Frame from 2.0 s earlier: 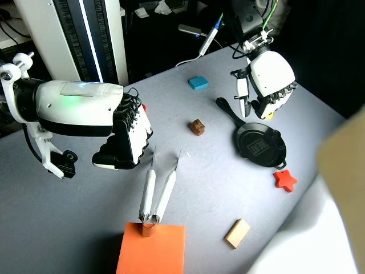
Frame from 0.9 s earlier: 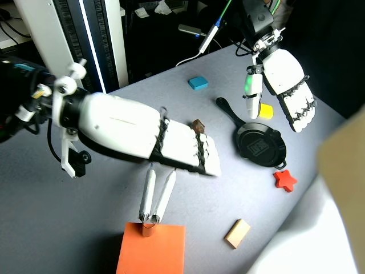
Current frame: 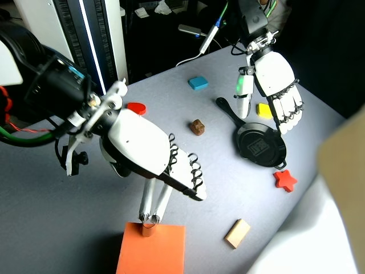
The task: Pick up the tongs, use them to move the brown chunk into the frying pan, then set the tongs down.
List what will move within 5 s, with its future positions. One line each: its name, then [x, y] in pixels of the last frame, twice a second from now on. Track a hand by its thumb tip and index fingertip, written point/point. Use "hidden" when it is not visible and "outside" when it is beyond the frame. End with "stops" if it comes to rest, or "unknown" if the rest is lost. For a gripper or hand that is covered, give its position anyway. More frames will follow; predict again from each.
white-handled metal tongs: [159, 193] [159, 193] [159, 193] [159, 193] [159, 193] [159, 193] [159, 193] [159, 193] [158, 192] [159, 186] [161, 178]
left robot hand: [124, 174]/[201, 186] [131, 180]/[204, 191] [135, 180]/[204, 197] [134, 184]/[202, 202] [135, 190]/[200, 207] [137, 193]/[196, 209] [139, 194]/[192, 208] [141, 193]/[184, 205] [141, 193]/[177, 201] [143, 187]/[177, 194] [144, 180]/[178, 187]

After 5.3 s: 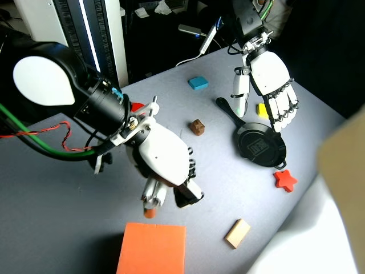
white-handled metal tongs: [161, 173] [165, 165] [169, 157] [178, 154] [183, 153] [188, 155] [189, 160] [192, 161] [192, 158] [194, 157] [196, 156]
left robot hand: [145, 176]/[179, 183] [150, 169]/[182, 175] [155, 162]/[185, 169] [163, 159]/[192, 165] [169, 158]/[197, 163] [173, 158]/[201, 164] [175, 163]/[202, 170] [177, 165]/[205, 170] [178, 162]/[206, 167] [179, 161]/[207, 165] [181, 160]/[209, 165]
right robot hand: [241, 116]/[277, 131] [240, 116]/[277, 131] [240, 116]/[276, 132] [242, 117]/[278, 133] [244, 117]/[280, 133] [246, 117]/[280, 133] [243, 118]/[278, 133] [245, 118]/[280, 134] [244, 118]/[280, 133] [246, 117]/[281, 132] [250, 117]/[285, 131]

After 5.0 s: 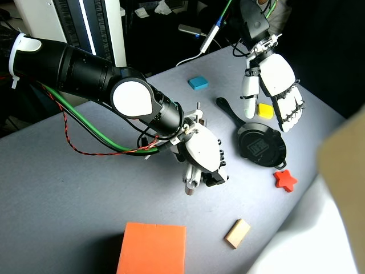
white-handled metal tongs: [196, 156] [194, 158] [193, 158] [192, 157] [191, 156] [191, 154] [191, 153] [191, 152] [190, 151] [192, 149] [194, 147]
left robot hand: [181, 160]/[209, 165] [180, 162]/[207, 166] [179, 162]/[205, 166] [178, 162]/[203, 165] [178, 162]/[202, 164] [177, 161]/[200, 162] [177, 160]/[200, 161] [176, 159]/[200, 161] [176, 158]/[199, 159] [177, 157]/[201, 157] [180, 155]/[203, 156]

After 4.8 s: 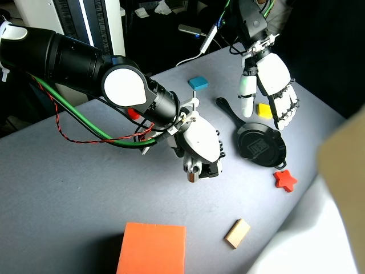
white-handled metal tongs: [194, 148] [193, 146] [193, 146] [193, 145] [192, 145] [190, 145] [187, 140] [189, 136] [204, 142] [231, 158] [244, 164]
left robot hand: [180, 156]/[204, 156] [180, 154]/[202, 155] [180, 154]/[202, 155] [179, 153]/[202, 154] [178, 153]/[201, 154] [176, 153]/[199, 154] [176, 151]/[191, 151] [178, 146]/[193, 148] [190, 153]/[206, 155] [215, 168]/[231, 172] [229, 174]/[245, 178]
right robot hand: [248, 116]/[280, 128] [247, 116]/[281, 129] [247, 116]/[281, 129] [245, 116]/[279, 130] [245, 116]/[279, 130] [244, 116]/[278, 130] [243, 116]/[277, 130] [241, 116]/[276, 130] [251, 116]/[286, 129] [265, 116]/[298, 126] [267, 117]/[301, 126]

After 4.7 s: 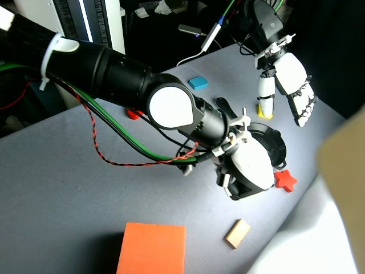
white-handled metal tongs: [241, 164] [246, 164] [252, 163] [252, 162] [252, 161] [250, 161] [244, 154] [201, 145] [169, 154] [173, 163] [172, 161]
left robot hand: [225, 175]/[241, 179] [231, 174]/[248, 178] [238, 172]/[254, 176] [238, 172]/[255, 176] [239, 171]/[257, 175] [235, 171]/[256, 176] [228, 166]/[248, 171] [184, 160]/[208, 163] [151, 170]/[179, 170] [156, 174]/[194, 180] [149, 174]/[201, 180]
right robot hand: [267, 116]/[301, 126] [267, 117]/[301, 126] [267, 118]/[301, 127] [267, 119]/[301, 128] [267, 120]/[301, 129] [267, 120]/[301, 129] [267, 120]/[301, 130] [253, 121]/[288, 133] [239, 124]/[275, 140] [227, 124]/[261, 142] [226, 124]/[259, 142]

